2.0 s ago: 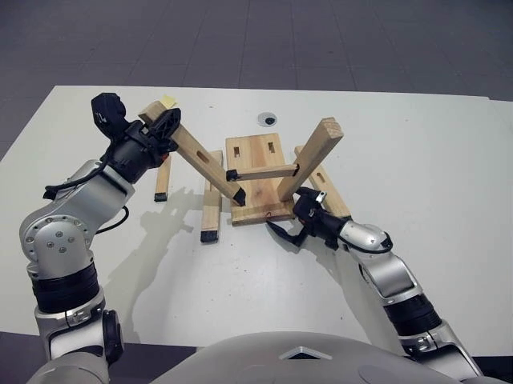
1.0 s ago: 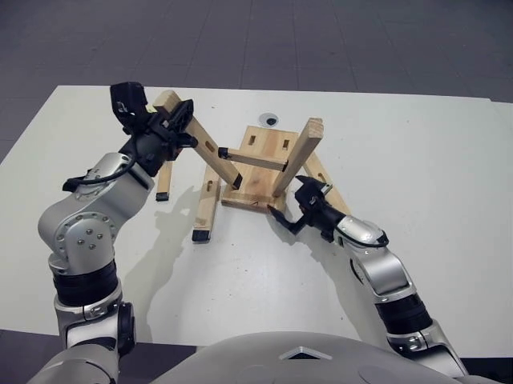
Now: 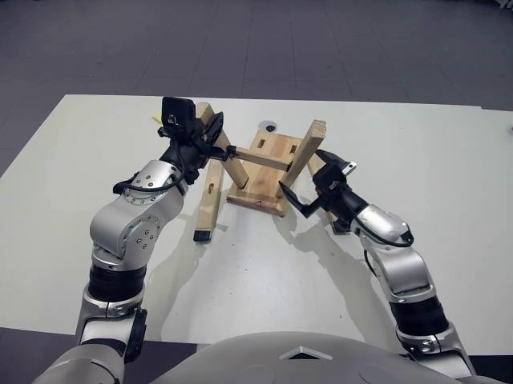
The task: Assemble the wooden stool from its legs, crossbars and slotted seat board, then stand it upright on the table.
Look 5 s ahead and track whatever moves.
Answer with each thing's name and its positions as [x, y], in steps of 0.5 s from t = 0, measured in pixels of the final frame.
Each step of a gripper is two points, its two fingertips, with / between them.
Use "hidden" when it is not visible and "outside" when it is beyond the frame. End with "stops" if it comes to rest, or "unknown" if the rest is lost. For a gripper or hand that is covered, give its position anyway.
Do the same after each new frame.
slotted wooden seat board: [265, 172] [268, 171] [269, 171] [270, 171] [271, 170] [275, 168] [280, 163] [280, 161] [278, 161] [281, 161] [283, 161]
wooden stool leg: [222, 146] [226, 145] [228, 145] [229, 145] [231, 145] [235, 142] [241, 140] [242, 138] [239, 138] [246, 139] [253, 140]
wooden stool leg: [302, 158] [306, 156] [307, 156] [309, 155] [311, 155] [318, 150] [326, 146] [329, 142] [327, 141] [332, 141] [338, 142]
short wooden crossbar: [260, 158] [262, 157] [264, 157] [266, 157] [267, 158] [274, 156] [282, 153] [284, 150] [281, 149] [287, 150] [293, 150]
left gripper: [200, 114]/[222, 113] [204, 113]/[225, 111] [205, 113]/[227, 111] [207, 113]/[228, 112] [208, 113]/[230, 112] [213, 116]/[237, 115] [215, 124]/[256, 126] [197, 86]/[250, 84] [148, 106]/[202, 105] [172, 80]/[230, 80] [196, 53]/[259, 55]
right gripper: [279, 182]/[315, 150] [288, 74]/[330, 38] [277, 79]/[313, 49] [261, 113]/[287, 91] [246, 148]/[262, 132] [323, 0]/[354, 0] [415, 0]/[459, 0] [418, 18]/[478, 20] [452, 90]/[511, 99] [440, 96]/[501, 104] [427, 103]/[492, 109]

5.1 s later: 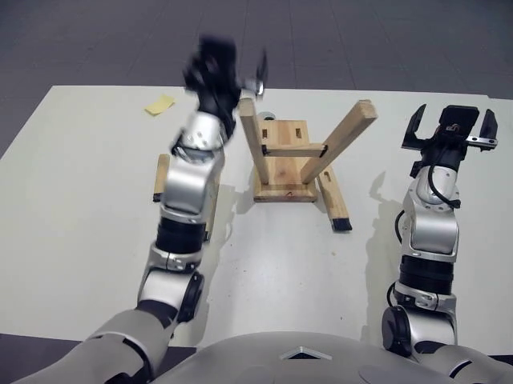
slotted wooden seat board: [284, 161] [277, 174] [280, 174] [269, 190] [269, 190] [269, 190] [270, 177] [272, 170] [273, 165] [277, 164] [291, 167]
wooden stool leg: [254, 140] [246, 163] [252, 164] [245, 190] [245, 190] [245, 190] [238, 168] [240, 157] [244, 151] [259, 151] [311, 159]
wooden stool leg: [339, 142] [334, 154] [339, 153] [333, 166] [333, 166] [333, 164] [326, 152] [326, 146] [328, 142] [335, 134] [360, 121]
short wooden crossbar: [294, 150] [288, 167] [293, 167] [288, 186] [288, 186] [288, 184] [281, 168] [281, 160] [284, 155] [295, 151] [333, 147]
wooden stool leg: [330, 186] [330, 186] [330, 186] [330, 186] [330, 186] [330, 186] [330, 186] [330, 186] [330, 186] [336, 185] [360, 178]
left gripper: [200, 48]/[265, 50] [195, 100]/[244, 102] [204, 45]/[267, 59] [202, 80]/[255, 88] [185, 54]/[236, 91] [222, 116]/[253, 169] [220, 54]/[266, 108] [221, 25]/[277, 60] [206, 14]/[268, 27] [133, 18]/[198, 7] [151, 48]/[210, 35]
right gripper: [425, 104]/[490, 110] [399, 109]/[459, 110] [392, 114]/[450, 114] [378, 123]/[433, 121] [386, 59]/[430, 58] [397, 53]/[437, 60] [386, 63]/[424, 71] [386, 71]/[422, 81] [378, 74]/[414, 82] [331, 73]/[368, 57] [302, 116]/[338, 92]

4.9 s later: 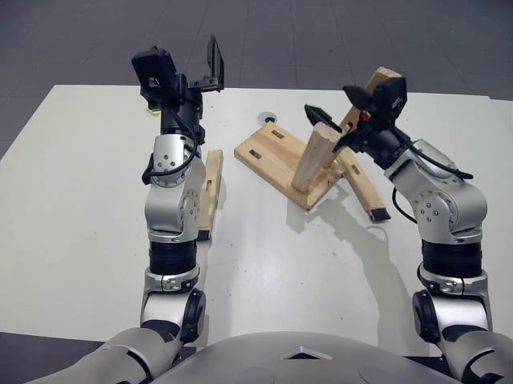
slotted wooden seat board: [289, 166] [296, 172] [296, 172] [288, 174] [284, 176] [284, 176] [284, 176] [284, 176] [282, 172] [279, 166] [277, 165]
wooden stool leg: [315, 157] [293, 166] [293, 166] [297, 170] [299, 172] [299, 172] [299, 172] [299, 172] [308, 166] [322, 156] [324, 154]
wooden stool leg: [359, 117] [365, 139] [366, 139] [359, 135] [355, 133] [355, 133] [355, 133] [355, 133] [352, 124] [343, 108] [338, 105]
short wooden crossbar: [335, 143] [323, 163] [323, 163] [324, 161] [325, 159] [325, 159] [325, 159] [325, 159] [328, 151] [333, 139] [329, 132]
left gripper: [155, 46]/[213, 34] [138, 53]/[195, 38] [138, 54]/[194, 41] [155, 65]/[212, 56] [189, 97]/[229, 111] [210, 103]/[231, 140] [194, 75]/[225, 108] [171, 48]/[222, 75] [98, 16]/[164, 19] [100, 32]/[161, 28] [97, 33]/[158, 25]
right gripper: [305, 106]/[344, 88] [290, 156]/[316, 106] [262, 162]/[300, 136] [279, 173]/[302, 140] [304, 138]/[328, 84] [319, 91]/[359, 27] [298, 108]/[336, 54] [262, 145]/[289, 97] [254, 169]/[269, 122] [250, 150]/[271, 107] [226, 134]/[254, 105]

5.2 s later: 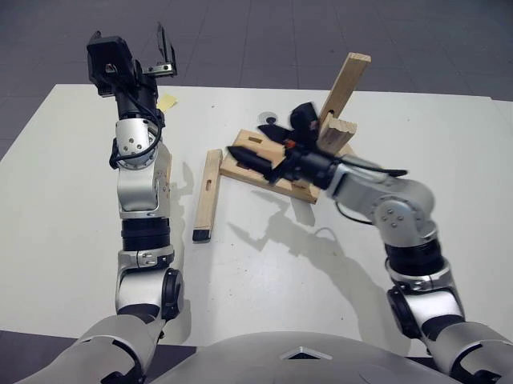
slotted wooden seat board: [277, 165] [285, 165] [288, 170] [291, 175] [296, 175] [301, 170] [298, 169] [290, 165] [280, 166] stops
wooden stool leg: [325, 154] [350, 144] [358, 137] [366, 130] [371, 119] [373, 109] [365, 103] [345, 92] [330, 91] stops
wooden stool leg: [338, 105] [337, 97] [327, 95] [317, 93] [311, 89] [310, 84] [301, 82] [278, 81] [263, 83] stops
short wooden crossbar: [329, 132] [335, 128] [335, 124] [335, 119] [336, 112] [338, 105] [330, 101] [309, 94] [295, 95] stops
wooden stool leg: [362, 178] [362, 178] [363, 177] [365, 177] stops
left gripper: [98, 31]/[159, 22] [107, 37]/[168, 29] [112, 44]/[172, 35] [117, 51]/[175, 42] [119, 58]/[176, 48] [106, 65]/[163, 54] [97, 69]/[154, 58] [107, 73]/[163, 65] [121, 98]/[176, 97] [138, 173]/[182, 174] [146, 172]/[166, 176]
right gripper: [228, 148]/[257, 127] [220, 187]/[248, 162] [253, 206]/[261, 177] [286, 224]/[274, 193] [317, 178]/[325, 137] [386, 94]/[439, 68] [411, 81]/[468, 73] [362, 70]/[420, 48] [368, 75]/[427, 56] [405, 99]/[470, 92] [409, 85]/[478, 86]

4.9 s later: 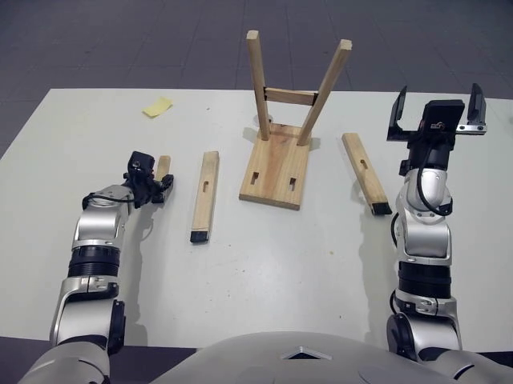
short wooden crossbar: [161, 178] [140, 174] [224, 12] [246, 24] [269, 35] [296, 50] [347, 74] [398, 99] [418, 124] [395, 144] [389, 143]
left gripper: [149, 173]/[171, 176] [132, 171]/[147, 174] [216, 0]/[242, 8] [237, 14]/[260, 26] [258, 28]/[277, 44] [268, 41]/[287, 59] [235, 48]/[268, 64] [202, 55]/[248, 68] [181, 65]/[234, 71] [179, 76]/[230, 72] [184, 76]/[236, 75]
right gripper: [406, 86]/[475, 83] [425, 84]/[491, 95] [330, 0]/[377, 0] [317, 0]/[353, 0] [303, 0]/[329, 0] [302, 6]/[319, 7] [353, 38]/[370, 40] [404, 70]/[420, 73] [426, 100]/[441, 104] [407, 122]/[419, 125] [398, 121]/[411, 125]

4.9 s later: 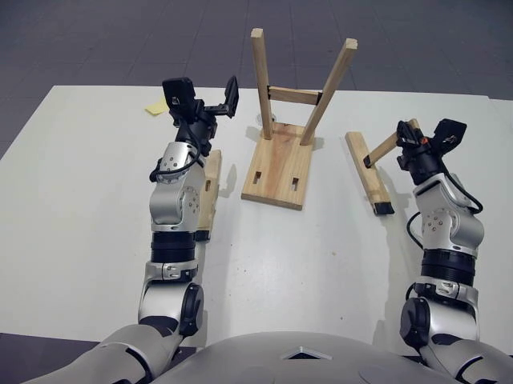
wooden stool leg: [370, 173] [365, 173] [364, 173] [360, 168] [348, 154] [350, 154] stops
short wooden crossbar: [391, 143] [381, 143] [376, 142] [373, 149] [361, 155] [370, 115] [343, 87] [355, 79] [359, 65] [388, 71] [409, 78]
left gripper: [183, 78]/[235, 76] [187, 69]/[240, 69] [186, 62]/[240, 62] [189, 58]/[242, 60] [190, 59]/[243, 62] [211, 51]/[266, 53] [309, 9]/[372, 9] [281, 6]/[341, 28] [281, 18]/[335, 54] [173, 20]/[230, 26] [90, 21]/[150, 2]
right gripper: [401, 122]/[414, 125] [386, 121]/[399, 124] [376, 122]/[390, 123] [376, 135]/[390, 138] [363, 159]/[376, 159] [374, 123]/[386, 122] [354, 102]/[366, 94] [362, 73]/[377, 64] [360, 42]/[383, 37] [391, 47]/[411, 48] [415, 55]/[432, 60]

